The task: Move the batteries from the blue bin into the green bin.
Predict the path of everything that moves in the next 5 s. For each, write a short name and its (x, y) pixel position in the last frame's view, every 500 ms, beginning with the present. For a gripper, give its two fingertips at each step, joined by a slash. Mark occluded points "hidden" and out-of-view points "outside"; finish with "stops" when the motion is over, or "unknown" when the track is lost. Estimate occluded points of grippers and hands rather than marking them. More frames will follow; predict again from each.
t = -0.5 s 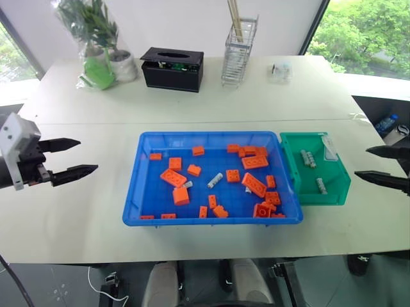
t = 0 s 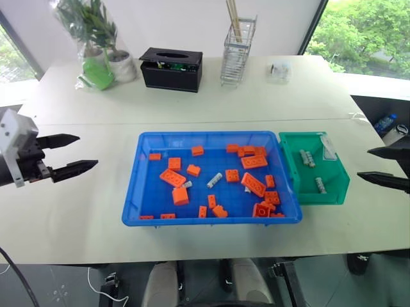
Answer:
grey battery: (184, 187) (184, 187) (184, 187) (183, 187) (182, 188) (206, 180) (266, 157) (316, 141) (296, 158) hidden hidden
large square orange brick: (181, 196) (181, 196) (181, 196) (180, 196) (179, 196) (181, 198) (186, 203) (190, 207) stops
small orange brick: (168, 217) (168, 217) (168, 217) (167, 217) (166, 217) (164, 216) (160, 211) (156, 208) stops
left gripper: (80, 138)/(99, 161) (105, 149)/(118, 176) (130, 160)/(137, 191) (134, 162)/(143, 194) (134, 159)/(144, 191) (140, 155)/(149, 187) (151, 151)/(159, 182) (160, 147)/(167, 177) (165, 150)/(170, 182) (165, 156)/(172, 188) (161, 155)/(170, 188)
right gripper: (367, 151)/(357, 173) (293, 151)/(289, 177) (219, 152)/(221, 180) (189, 165)/(195, 188) (184, 178)/(190, 194) (209, 177)/(211, 184) (271, 158)/(269, 164) (322, 145)/(317, 150) (259, 133)/(256, 160) (212, 163)/(217, 187) (209, 177)/(209, 184)

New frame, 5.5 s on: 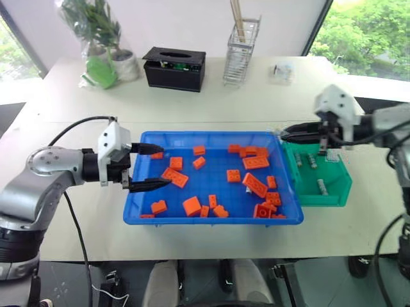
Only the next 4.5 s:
grey battery: (282, 133) (302, 172) hidden hidden hidden hidden hidden hidden hidden (306, 172)
grey battery: (249, 184) (248, 184) (248, 184) (248, 184) (248, 183) (248, 183) (248, 183) (250, 187) (260, 171) (277, 148)
long orange brick: (255, 185) (252, 184) (254, 185) (253, 185) (247, 184) (221, 179) (195, 174) stops
left gripper: (164, 150)/(172, 181) (183, 141)/(189, 172) (186, 144)/(192, 175) (185, 148)/(190, 179) (183, 150)/(188, 182) stops
right gripper: (283, 130)/(280, 138) (315, 145)/(295, 165) (268, 160)/(259, 185) (255, 168)/(246, 186) (245, 171)/(238, 187) (245, 170)/(238, 190) (246, 170)/(238, 193) (249, 176)/(245, 199) (258, 162)/(252, 180) (276, 139)/(267, 155)

